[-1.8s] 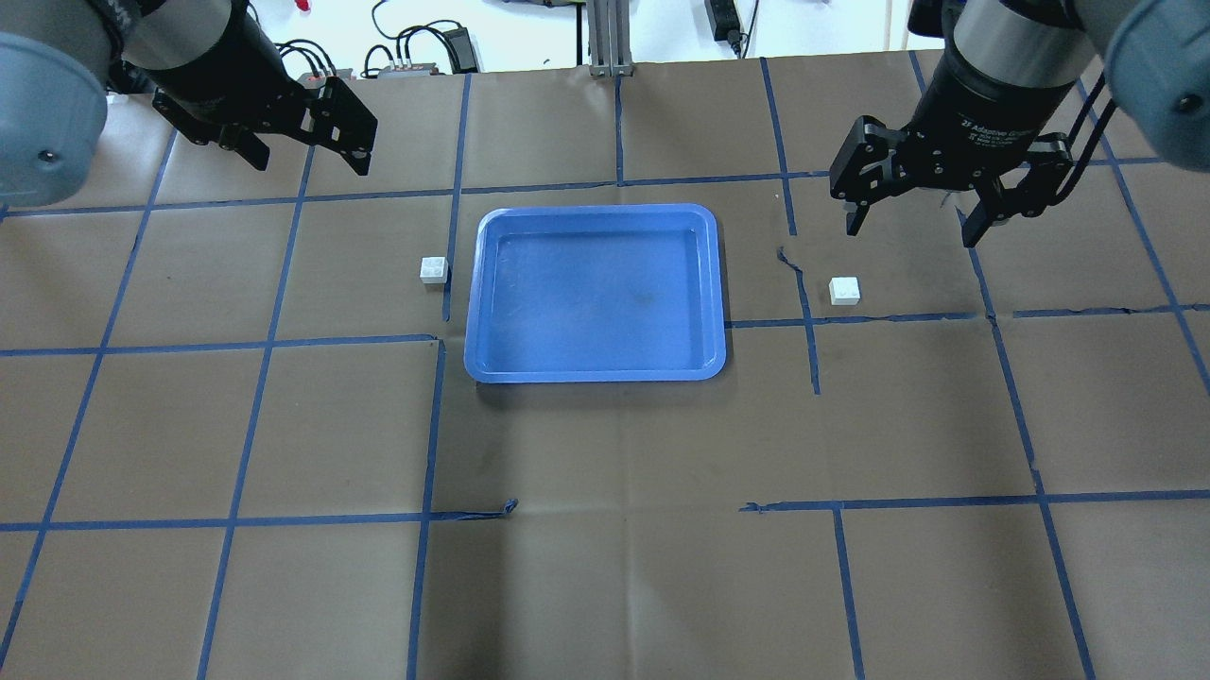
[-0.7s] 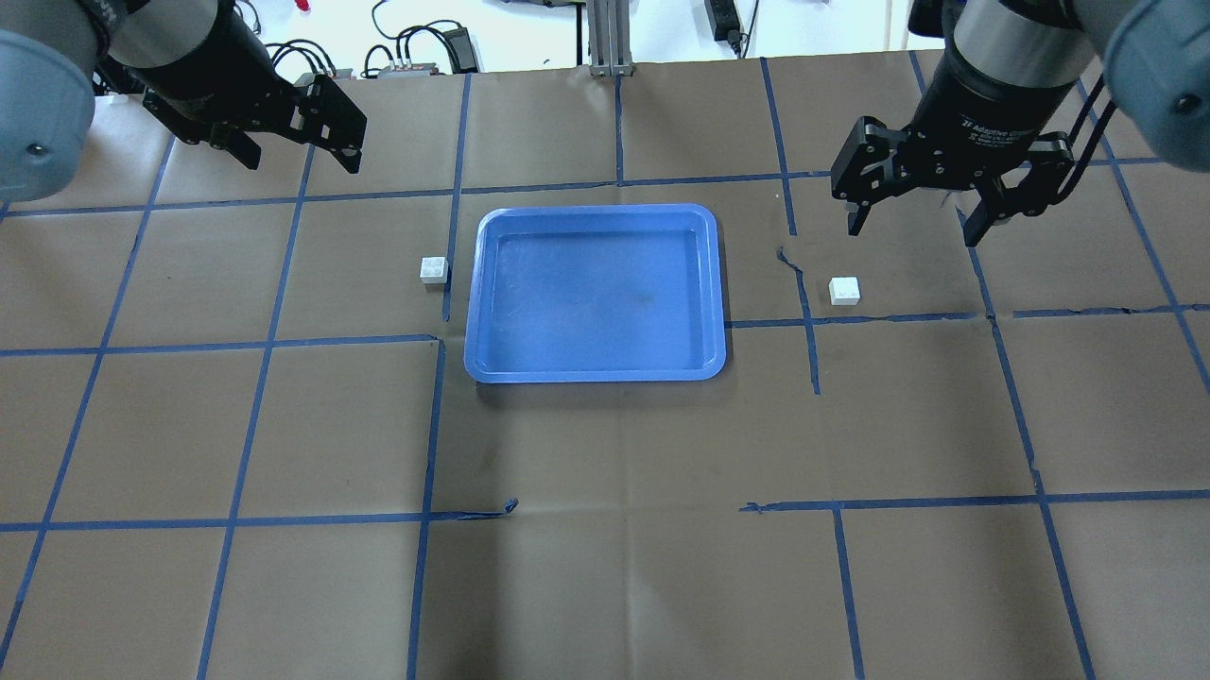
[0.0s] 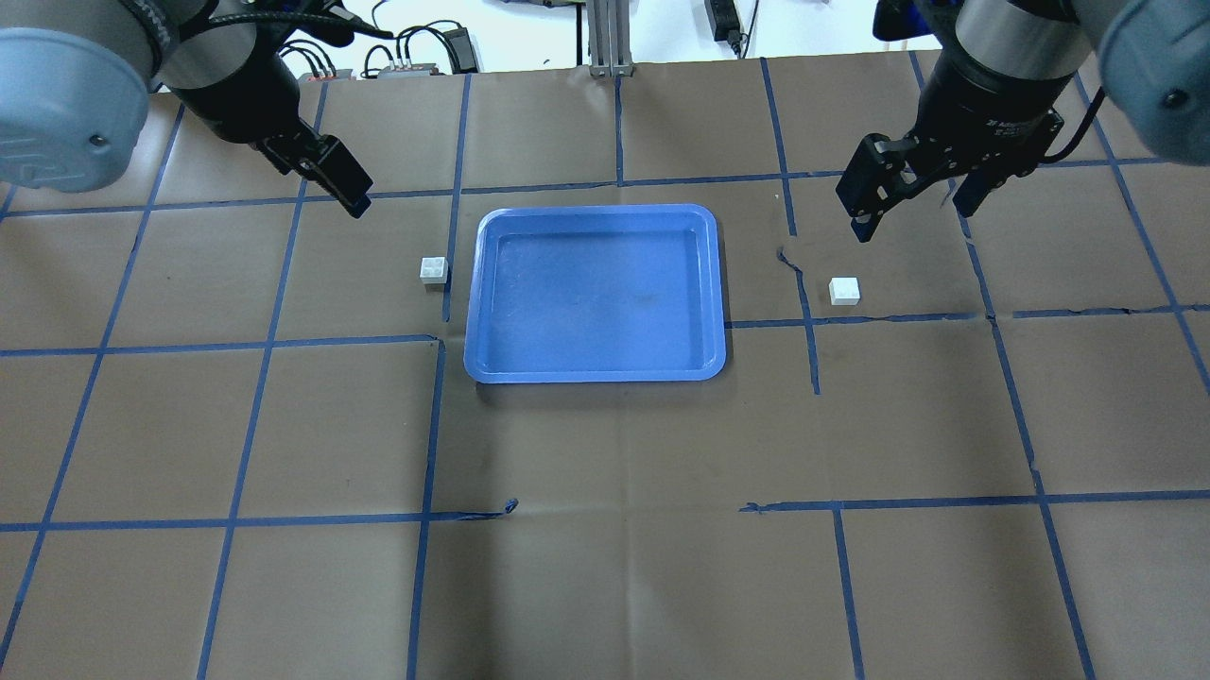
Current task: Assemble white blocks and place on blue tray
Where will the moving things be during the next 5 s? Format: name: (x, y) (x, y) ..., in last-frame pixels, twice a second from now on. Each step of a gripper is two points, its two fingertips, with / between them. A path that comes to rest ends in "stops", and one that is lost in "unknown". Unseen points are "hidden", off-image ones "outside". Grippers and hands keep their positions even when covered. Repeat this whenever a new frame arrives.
white block: (433, 270) (433, 270) (433, 270) (433, 270) (433, 270) (433, 270) (428, 249) (490, 262) (549, 280) (581, 300) (593, 306)
robot's left gripper: (294, 171)/(361, 208) (353, 179)/(373, 237) (395, 196)/(389, 253) (418, 215)/(409, 269) (429, 249)/(419, 300) (432, 258)/(426, 289) (424, 246)/(421, 267) (469, 236)/(465, 259) (543, 276)/(541, 298) (575, 291)/(573, 313) (587, 296)/(585, 318)
robot's right gripper: (861, 233)/(954, 211) (874, 234)/(931, 177) (930, 216)/(942, 143) (962, 219)/(946, 148) (933, 235)/(907, 172) (916, 264)/(893, 210) (893, 291)/(878, 237) (877, 309)/(867, 254) (869, 317)/(860, 263) (862, 312)/(854, 258) (858, 311)/(851, 261)

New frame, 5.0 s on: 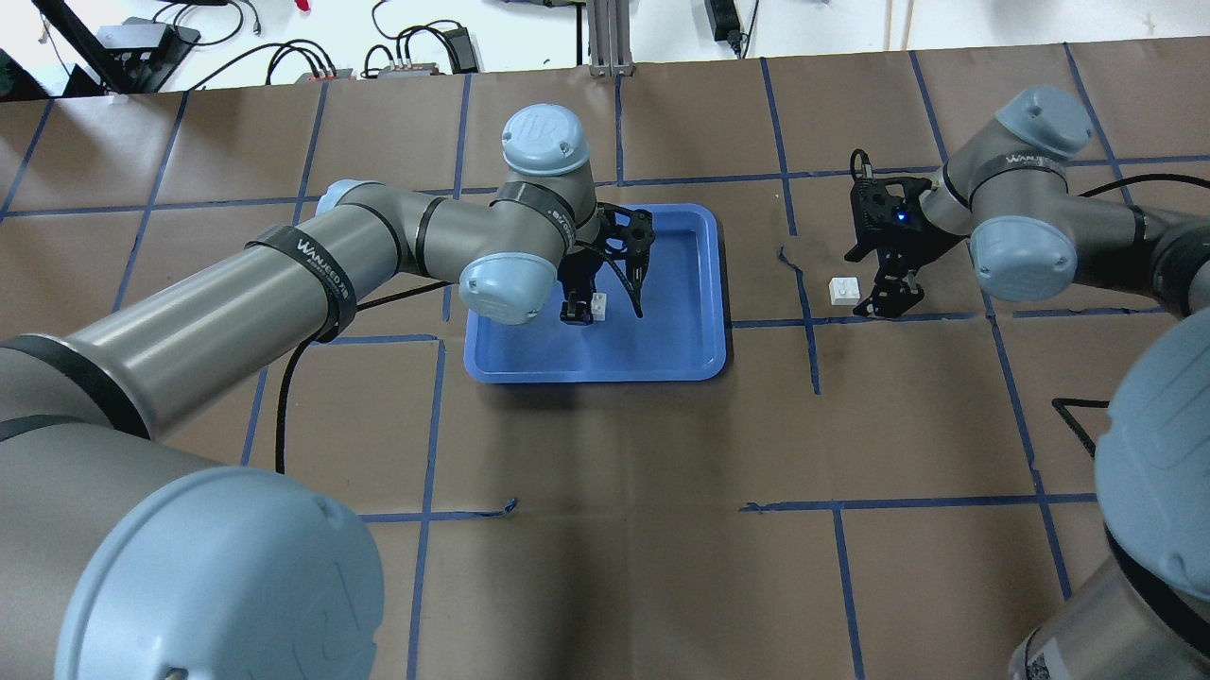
white block: (843, 291) (843, 291) (843, 286) (843, 272) (820, 253) (771, 253) (692, 277) (633, 296) (628, 303) (627, 311) (624, 315)
robot's left gripper: (587, 294)/(585, 318) (585, 262)/(579, 320) (536, 220)/(531, 285) (474, 179)/(475, 251) (384, 159)/(424, 224) (351, 159)/(425, 201) (314, 164)/(408, 183) (303, 164)/(398, 180) (296, 160)/(392, 175) stops
robot's right gripper: (858, 311)/(851, 261) (855, 312)/(849, 269) (852, 300)/(849, 278) (853, 286)/(850, 265) (843, 256)/(839, 233) (773, 265)/(770, 241) (679, 291)/(679, 267) (638, 311)/(639, 288) (634, 315)/(635, 293) (635, 324)/(637, 302) (634, 330)/(636, 308)

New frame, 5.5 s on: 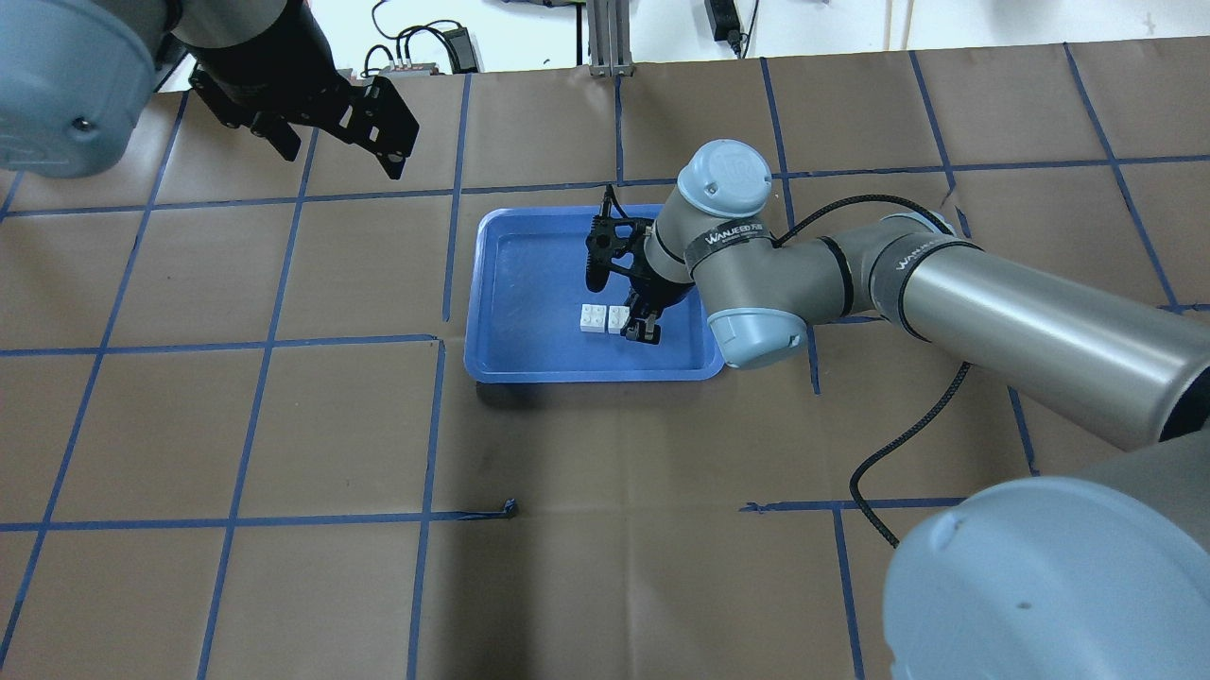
robot's right gripper: (628, 333)/(631, 310) (628, 332)/(630, 310) (626, 331)/(629, 309) (626, 331)/(629, 309) (626, 332)/(629, 310) (626, 332)/(628, 310) (625, 333)/(627, 311) (624, 336)/(628, 306) (624, 343)/(630, 297) (625, 348)/(633, 290) (632, 333)/(641, 275)

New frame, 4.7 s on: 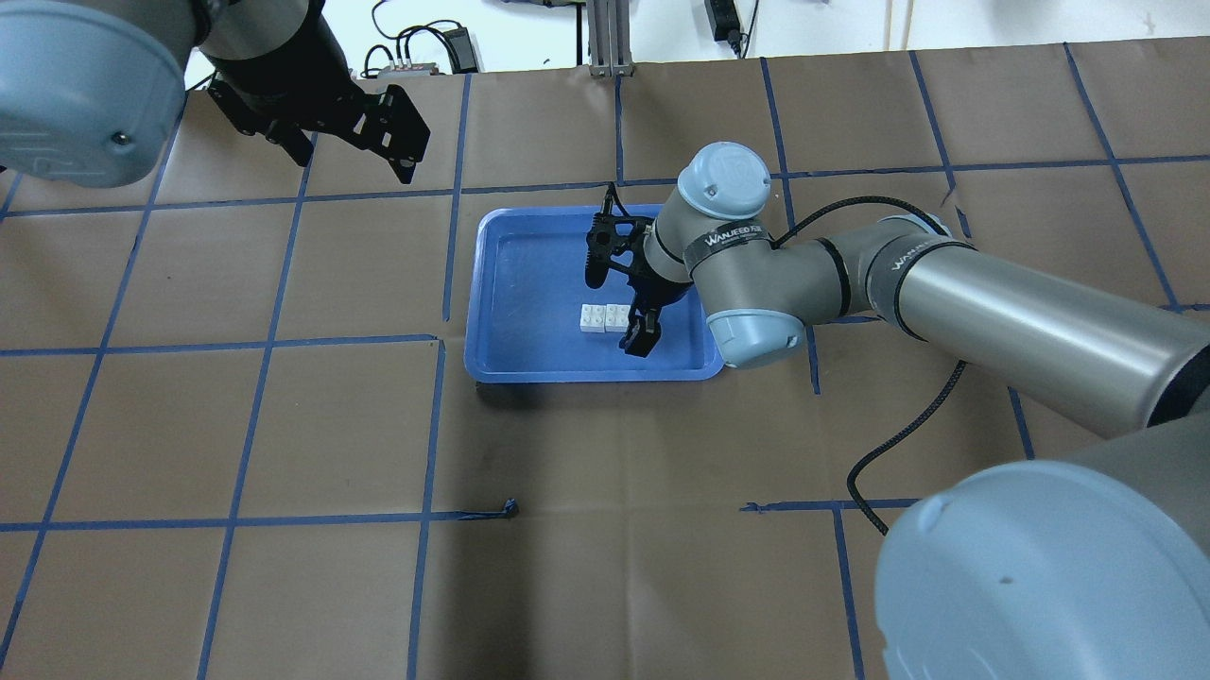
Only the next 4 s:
robot's right gripper: (626, 344)/(634, 286) (642, 324)/(652, 266) (694, 277)/(723, 226) (770, 226)/(838, 193) (839, 177)/(936, 168) (846, 159)/(952, 164) (846, 162)/(952, 169) (851, 198)/(958, 203) (861, 201)/(969, 203)

